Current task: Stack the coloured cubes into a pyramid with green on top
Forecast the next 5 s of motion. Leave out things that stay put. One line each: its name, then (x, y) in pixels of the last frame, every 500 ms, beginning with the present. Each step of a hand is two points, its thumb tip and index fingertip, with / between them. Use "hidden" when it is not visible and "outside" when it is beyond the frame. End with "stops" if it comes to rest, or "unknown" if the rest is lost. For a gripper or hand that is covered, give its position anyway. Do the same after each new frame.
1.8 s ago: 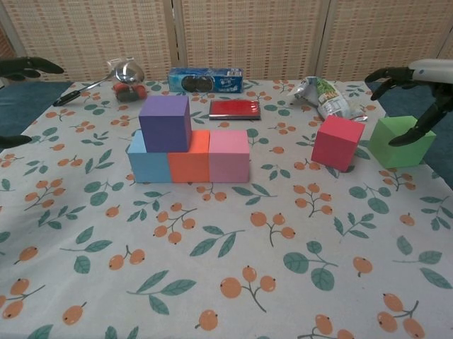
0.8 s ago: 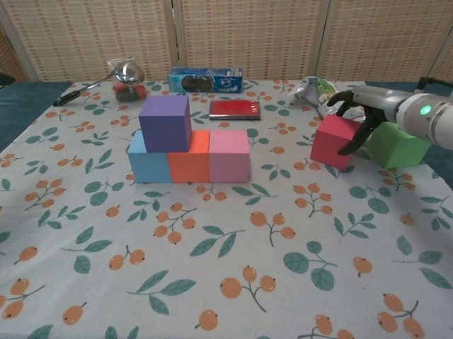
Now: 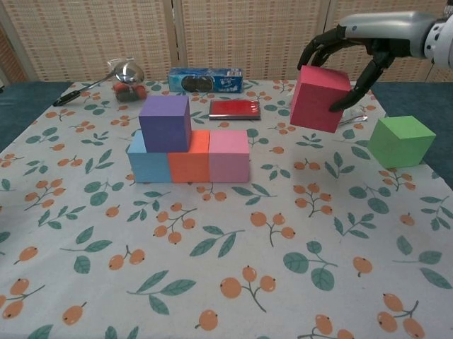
red cube: (319, 99) (258, 107) (229, 118) (218, 118) (212, 120) (209, 122) stops
right robot hand: (331, 109)/(299, 68) (269, 116)/(231, 81) (239, 127)/(204, 90) (228, 127)/(192, 89) (222, 128)/(185, 87) (220, 131)/(180, 82) (218, 133)/(178, 79) (217, 132)/(177, 78) (217, 133)/(176, 81) (217, 131)/(177, 81) (220, 131)/(181, 81)

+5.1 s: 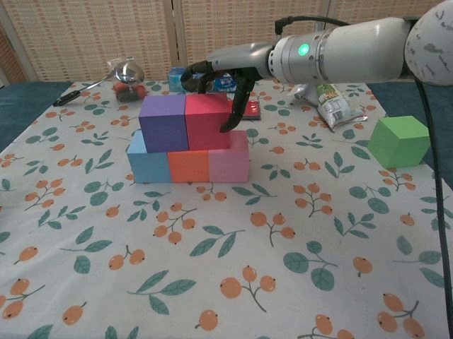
right robot hand: (221, 131)/(182, 81) (229, 127)/(190, 79) (222, 130)/(186, 81) (220, 129)/(186, 77) (218, 132)/(184, 79) (218, 131)/(185, 78) (221, 132)/(187, 80) (221, 134)/(188, 81) (222, 135)/(189, 83) (231, 126)/(199, 73) (253, 103)/(224, 47)

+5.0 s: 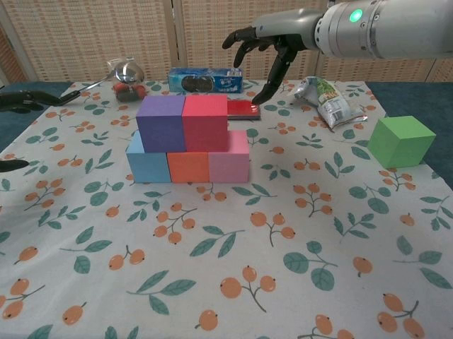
left robot hand: (28, 163)/(64, 103) (61, 175)/(98, 121) (81, 180)/(120, 127) (97, 177)/(136, 125) (105, 176)/(140, 124) (106, 177)/(140, 124) (97, 175)/(133, 123) (67, 173)/(101, 116) (19, 173)/(44, 110) (0, 175)/(15, 108) (0, 174)/(10, 106)
right robot hand: (253, 103)/(224, 47) (243, 113)/(217, 61) (230, 117)/(206, 64) (230, 117)/(206, 66) (231, 119)/(204, 67) (230, 120)/(203, 68) (237, 116)/(210, 63) (285, 116)/(254, 62) (379, 129)/(343, 77) (420, 146)/(382, 97) (413, 148)/(387, 118)

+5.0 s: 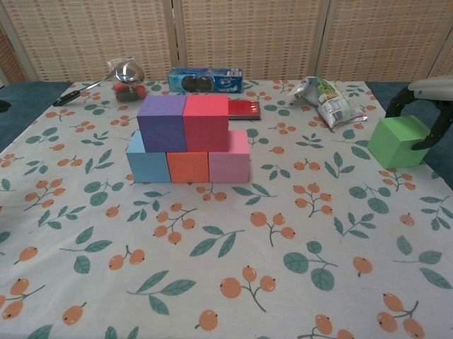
green cube: (401, 142) (349, 138) (314, 153) (307, 161) (306, 162) (305, 154) (311, 97) (270, 66) (221, 67) (197, 76) (182, 77)
right robot hand: (413, 148)/(387, 118) (363, 143)/(338, 111) (325, 158)/(296, 126) (327, 164)/(280, 121) (329, 168)/(280, 132) (326, 162)/(285, 129) (333, 106)/(293, 66) (289, 74)/(254, 32) (235, 74)/(206, 34) (210, 82)/(185, 44) (193, 84)/(173, 46)

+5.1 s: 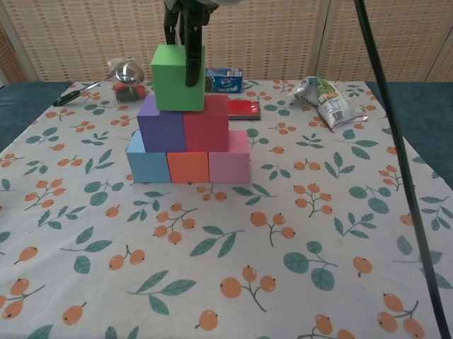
left robot hand: outside outside outside outside outside outside outside (23, 177)/(50, 113) (69, 177)/(96, 120) (89, 181)/(120, 125) (103, 185)/(136, 130)
right robot hand: (190, 85)/(171, 47) (193, 86)/(172, 48) (195, 89)/(173, 51) (195, 90)/(174, 52) (195, 91)/(170, 48) (195, 85)/(163, 34) (199, 72)/(167, 18) (257, 69)/(229, 12) (259, 108)/(237, 55) (241, 120)/(224, 67) (238, 122)/(223, 69)

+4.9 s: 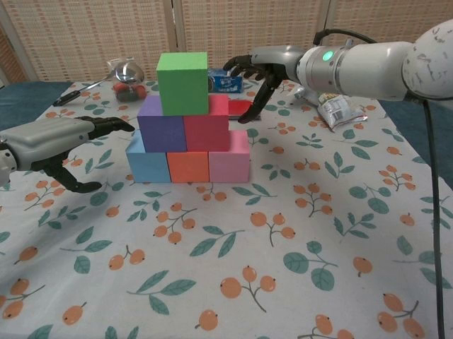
left robot hand: (101, 185)/(134, 130) (109, 184)/(140, 130) (111, 183)/(141, 129) (112, 182)/(141, 128) (114, 183)/(142, 128) (116, 183)/(143, 128) (113, 184)/(142, 129) (110, 186)/(142, 133) (108, 185)/(141, 133) (80, 198)/(114, 143) (91, 207)/(124, 155)
right robot hand: (239, 121)/(224, 69) (233, 123)/(218, 70) (231, 122)/(217, 70) (231, 120)/(218, 68) (231, 122)/(215, 69) (231, 122)/(214, 70) (230, 122)/(214, 72) (232, 124)/(217, 73) (234, 126)/(217, 73) (264, 133)/(243, 83) (254, 145)/(234, 97)

